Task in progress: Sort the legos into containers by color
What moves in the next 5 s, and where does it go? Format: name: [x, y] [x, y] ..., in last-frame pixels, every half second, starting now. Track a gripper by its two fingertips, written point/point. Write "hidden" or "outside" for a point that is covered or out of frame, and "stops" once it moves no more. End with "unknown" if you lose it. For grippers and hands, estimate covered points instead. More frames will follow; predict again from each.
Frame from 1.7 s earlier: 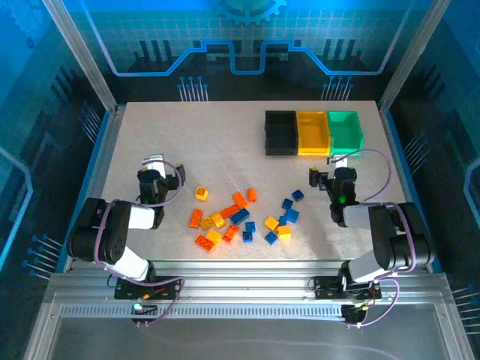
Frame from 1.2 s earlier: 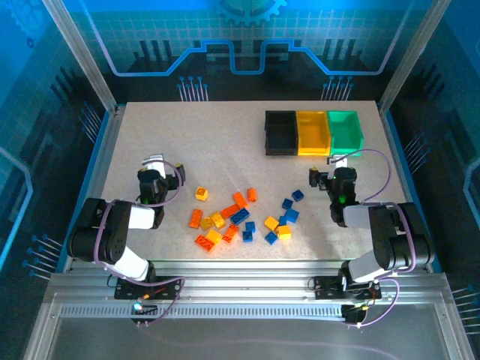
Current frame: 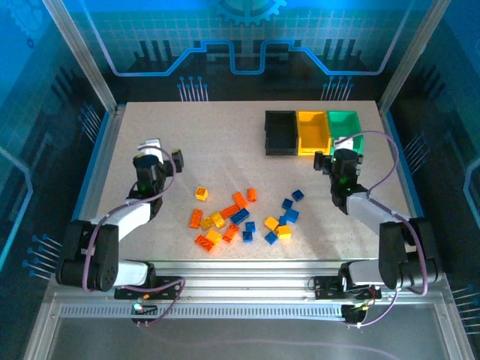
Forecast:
black bin: [281, 133] [281, 133] [281, 133] [279, 130] [256, 136] [218, 158] [209, 163] stops
yellow bin: [313, 133] [313, 133] [313, 133] [310, 132] [288, 139] [251, 157] [242, 162] stops
green bin: [345, 133] [345, 133] [345, 133] [342, 135] [321, 143] [285, 156] [277, 160] stops
robot's left gripper: [147, 155]/[174, 151] [133, 158]/[151, 138] [151, 159]/[163, 141] [161, 162]/[175, 143] [178, 164]/[194, 147] [181, 171]/[198, 155] [180, 175]/[197, 159] [182, 176]/[199, 161] [189, 184]/[206, 171] [189, 190]/[207, 177] [190, 191]/[208, 178]
robot's right gripper: [323, 153]/[350, 155] [331, 136]/[354, 147] [324, 133]/[340, 139] [324, 136]/[331, 138] [300, 144]/[305, 145] [265, 162]/[269, 162] [257, 166]/[263, 167] [253, 156]/[272, 157] [282, 193]/[302, 196] [284, 209]/[300, 215] [291, 210]/[301, 214]

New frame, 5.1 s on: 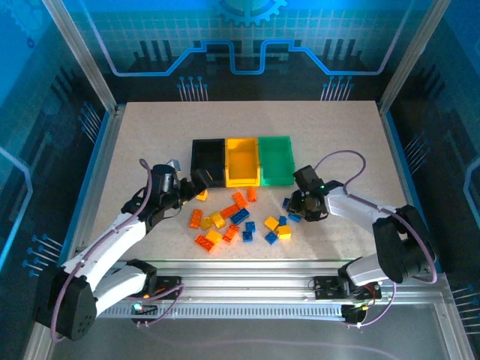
blue lego brick: [295, 215] [283, 169] [278, 164] [275, 159] stops
yellow lego brick: [201, 193] [201, 193] [201, 193] [201, 193] hidden hidden hidden hidden [205, 167] [206, 170] [207, 173]
robot's left gripper: [190, 191]/[208, 178] [190, 196]/[208, 183] [188, 200]/[207, 186] [187, 195]/[204, 183] [188, 204]/[208, 198] [190, 195]/[208, 191] [195, 192]/[204, 190] [196, 172]/[205, 169] [196, 161]/[206, 157] [195, 162]/[220, 152] [189, 188]/[212, 178]
robot's right gripper: [292, 209]/[301, 213] [280, 165]/[289, 168] [270, 155]/[284, 157] [272, 154]/[289, 157] [280, 184]/[297, 187] [280, 180]/[297, 184] [281, 179]/[298, 183] [282, 181]/[299, 185] [278, 189]/[295, 193] [255, 194]/[268, 196] [250, 193]/[261, 195]

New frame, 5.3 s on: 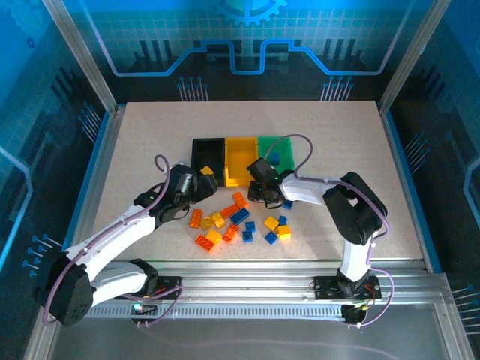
small orange lego brick: hidden hidden [246, 167] [245, 160] [249, 159] stops
blue lego brick: [287, 203] [287, 203] [287, 203] [287, 203] [287, 203] [288, 194] [288, 187] hidden [284, 172] hidden hidden
long orange lego brick: [196, 218] [196, 218] [196, 218] [196, 218] [196, 218] [196, 218] [196, 218] [196, 218] [196, 218] [196, 220] [202, 211]
robot's left gripper: [187, 194]/[210, 183] [184, 201]/[206, 189] [183, 204]/[206, 192] [185, 204]/[207, 192] [189, 207]/[211, 196] [190, 208]/[212, 196] [190, 208]/[212, 197] [186, 210]/[208, 199] [185, 214]/[205, 205] [186, 218]/[201, 213] [190, 214]/[197, 211]
robot's right gripper: [254, 194]/[261, 195] [247, 168]/[254, 168] [239, 158]/[252, 158] [256, 167]/[276, 168] [282, 201]/[301, 205] [286, 202]/[295, 205] [280, 173]/[289, 175] [274, 154]/[287, 157] [272, 158]/[288, 161] [275, 170]/[290, 174] [278, 170]/[293, 174]

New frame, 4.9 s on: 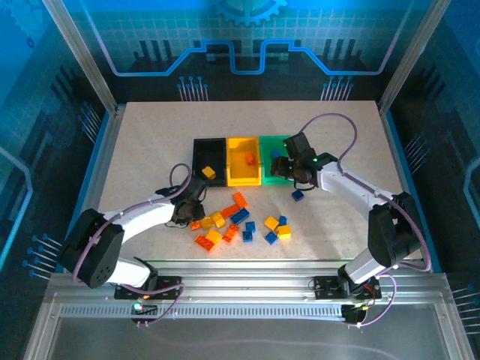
long orange lego brick: [196, 220] [226, 171] [244, 158] [242, 167] [237, 170] stops
blue lego brick: [298, 195] [298, 195] [298, 195] [298, 195] [298, 195] [298, 193] [298, 191] [295, 186] [288, 178] [282, 170] [279, 166]
robot's left gripper: [189, 216]/[197, 214] [215, 165]/[223, 163] [240, 148]/[247, 147] [237, 149]/[255, 148] [234, 152]/[261, 148] [206, 199]/[232, 195] [200, 202]/[226, 196] [196, 202]/[222, 195] [192, 203]/[218, 197] [191, 206]/[217, 200] [188, 211]/[214, 204]
robot's right gripper: [276, 169]/[292, 173] [283, 177]/[299, 182] [287, 190]/[303, 194] [282, 212]/[299, 214] [290, 205]/[309, 209] [290, 191]/[308, 195] [296, 192]/[304, 194] [286, 162]/[295, 164] [272, 151]/[287, 154] [272, 180]/[291, 181] [259, 224]/[274, 217]

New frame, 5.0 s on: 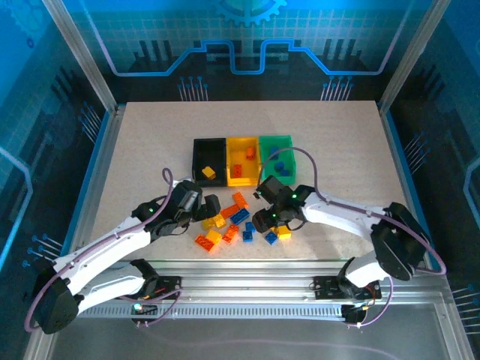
yellow lego brick: [271, 223] [271, 223] hidden hidden hidden [211, 157] stops
blue lego brick: hidden hidden [314, 218] [317, 217] hidden hidden [317, 217] [317, 217] [317, 217] [302, 198] [284, 174]
robot's left gripper: [188, 211]/[214, 204] [186, 214]/[211, 206] [186, 214]/[211, 205] [184, 214]/[208, 205] [180, 218]/[204, 208] [180, 218]/[204, 209] [179, 217]/[203, 207] [185, 217]/[208, 207] stops
robot's right gripper: [259, 224]/[274, 217] [263, 224]/[276, 217] [267, 224]/[274, 220] [236, 185]/[244, 182] [201, 158]/[209, 156] [200, 153]/[216, 150] [254, 182]/[274, 182] [310, 207]/[331, 216] [311, 213]/[323, 218] [291, 186]/[300, 187] [271, 152]/[286, 154]

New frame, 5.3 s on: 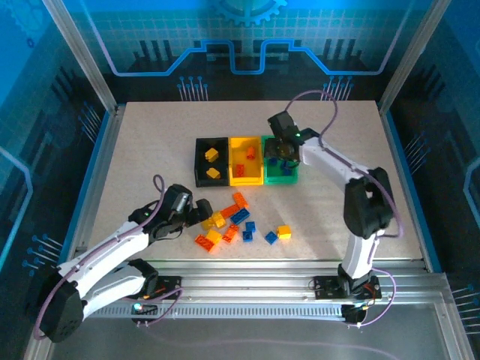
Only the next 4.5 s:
yellow lego brick: [207, 223] hidden hidden hidden hidden hidden hidden [206, 166] stops
long orange lego brick: [240, 200] [240, 200] [240, 200] [240, 200] [240, 200] [240, 200] [240, 200] [241, 200] [246, 201] [256, 202]
robot's left gripper: [184, 219]/[207, 209] [198, 219]/[215, 216] [199, 224]/[211, 223] [199, 222]/[207, 221] [201, 178]/[209, 176] [200, 156]/[209, 153] [199, 152]/[224, 143] [185, 198]/[211, 189] [177, 212]/[202, 201] [177, 212]/[202, 201]
robot's right gripper: [271, 151]/[289, 153] [275, 180]/[293, 182] [278, 179]/[296, 181] [280, 179]/[298, 182] [281, 180]/[299, 184] [282, 182]/[300, 185] [270, 198]/[289, 198] [235, 200]/[251, 196] [239, 199]/[251, 197] [248, 200]/[255, 199]

